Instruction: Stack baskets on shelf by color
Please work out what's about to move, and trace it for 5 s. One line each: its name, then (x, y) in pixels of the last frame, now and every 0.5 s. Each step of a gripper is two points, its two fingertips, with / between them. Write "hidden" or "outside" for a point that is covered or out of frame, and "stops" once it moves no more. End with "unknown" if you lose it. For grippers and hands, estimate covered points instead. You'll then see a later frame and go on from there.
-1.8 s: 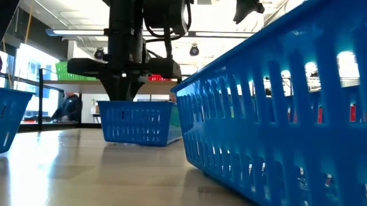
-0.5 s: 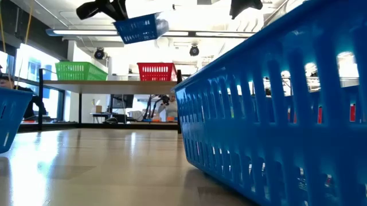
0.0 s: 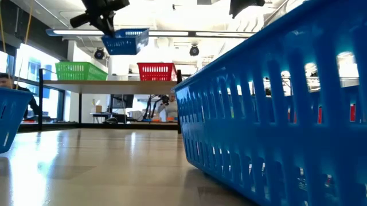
blue plastic basket: (126, 42) (123, 53) (122, 59) (120, 66) (119, 71) stops
robot's left gripper: (114, 40)/(114, 40) (113, 51)/(113, 51) (112, 61)/(112, 61) (109, 66)/(109, 66) (108, 70)/(109, 70) (106, 71)/(110, 70) (108, 68)/(112, 67) (117, 44)/(120, 42) (114, 22)/(116, 21) (112, 16)/(114, 14) (113, 28)/(114, 26)
robot's right gripper: (230, 16)/(232, 18) (229, 16)/(232, 18) (229, 16)/(232, 18) (229, 15)/(231, 18) (229, 15)/(231, 17) (229, 15)/(231, 18) (229, 15)/(231, 18) (228, 13)/(230, 16) (228, 37)/(232, 38) (229, 67)/(233, 68) (255, 76)/(260, 76)

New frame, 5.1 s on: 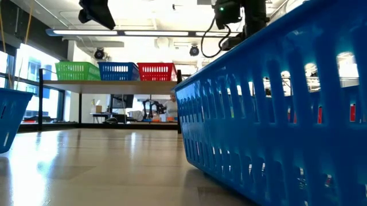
blue plastic basket: (284, 112) (284, 112) (284, 112) (284, 112) (284, 112) (284, 112) (284, 113) (259, 106) (187, 59) (155, 44) (160, 36)
robot's left gripper: (113, 29)/(114, 27) (113, 29)/(114, 27) (111, 30)/(113, 27) (109, 31)/(111, 29) stops
robot's right gripper: (258, 76)/(263, 76) (252, 55)/(258, 57) (266, 25)/(272, 30) (293, 19)/(302, 27) (302, 49)/(316, 62) (323, 86)/(335, 98) (331, 112)/(336, 116) (285, 102)/(286, 103) (202, 67)/(202, 67) (178, 48)/(178, 48) (173, 30)/(173, 30)

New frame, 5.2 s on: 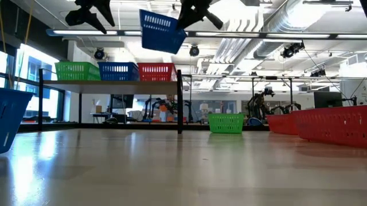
blue plastic basket: (162, 33) (165, 35) (167, 37) (167, 38) (166, 40) (162, 40) (159, 39) (148, 36) (137, 32) (130, 35) (128, 50)
robot's left gripper: (107, 33)/(114, 27) (123, 21)/(129, 14) (138, 22)/(145, 14) (145, 32)/(153, 25) (147, 38)/(154, 33) (149, 36)/(149, 36) (148, 37)/(148, 37) (137, 28)/(137, 28) (121, 22)/(121, 22) (120, 33)/(120, 33) (119, 48)/(119, 48)
robot's right gripper: (177, 30)/(177, 30) (180, 33)/(180, 33) (181, 34)/(181, 34) (182, 36)/(182, 36) (178, 35)/(178, 35) (177, 34)/(177, 34) (174, 31)/(180, 36) (180, 13)/(187, 20) (184, 19)/(191, 26) (189, 25)/(197, 31) (193, 28)/(199, 33)

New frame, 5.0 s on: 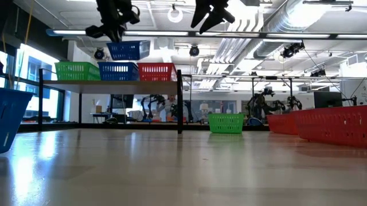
blue plastic basket: (128, 50) (131, 46) (128, 37) (114, 34) (117, 42) (119, 51) (120, 57) (119, 62) (119, 66) (118, 68) (118, 69)
robot's left gripper: (119, 48)/(119, 48) (122, 47)/(122, 47) (121, 38)/(121, 38) (102, 31)/(102, 31) (108, 44)/(108, 44) (109, 50)/(109, 50) (111, 57)/(111, 57) (112, 61)/(112, 61) (111, 61)/(115, 60) (118, 41)/(121, 40) (125, 20)/(127, 18)
robot's right gripper: (193, 28)/(199, 33) (194, 29)/(200, 34) (194, 30)/(201, 34) (196, 31)/(202, 35) (195, 33)/(202, 37) (194, 38)/(200, 42) (194, 38)/(200, 42) (194, 38)/(200, 42) (194, 38)/(201, 42) (196, 39)/(202, 43) (203, 42)/(210, 46)

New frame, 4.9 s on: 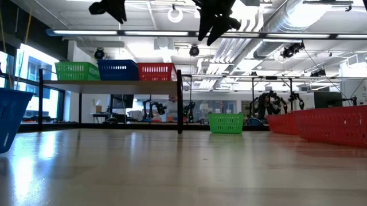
robot's left gripper: (123, 23)/(125, 21) (128, 17)/(129, 15) (124, 27)/(125, 26) (122, 28)/(123, 26) (123, 28)/(124, 26) (124, 27)/(125, 26) stops
robot's right gripper: (201, 41)/(208, 45) (222, 57)/(231, 59) (233, 63)/(243, 64) (250, 66)/(260, 64) (268, 81)/(278, 79) (281, 88)/(291, 87) (288, 101)/(298, 99) (293, 110)/(303, 107) (295, 116)/(305, 112) (298, 121)/(308, 116) (300, 124)/(309, 119)

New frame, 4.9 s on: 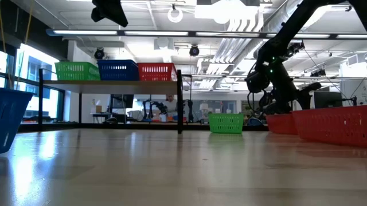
red plastic basket: (286, 124) (284, 124) (282, 118) (279, 103) (261, 82) (235, 56) (220, 30) (205, 9) (186, 5) (174, 10) (168, 19)
robot's right gripper: (300, 124)/(310, 119) (300, 125)/(306, 122) (302, 122)/(302, 122) (294, 101)/(294, 101) (273, 81)/(273, 81) (243, 57)/(243, 57) (232, 35)/(232, 35) (215, 10)/(215, 10) (194, 15)/(194, 15) (185, 24)/(185, 24) (179, 29)/(179, 29)

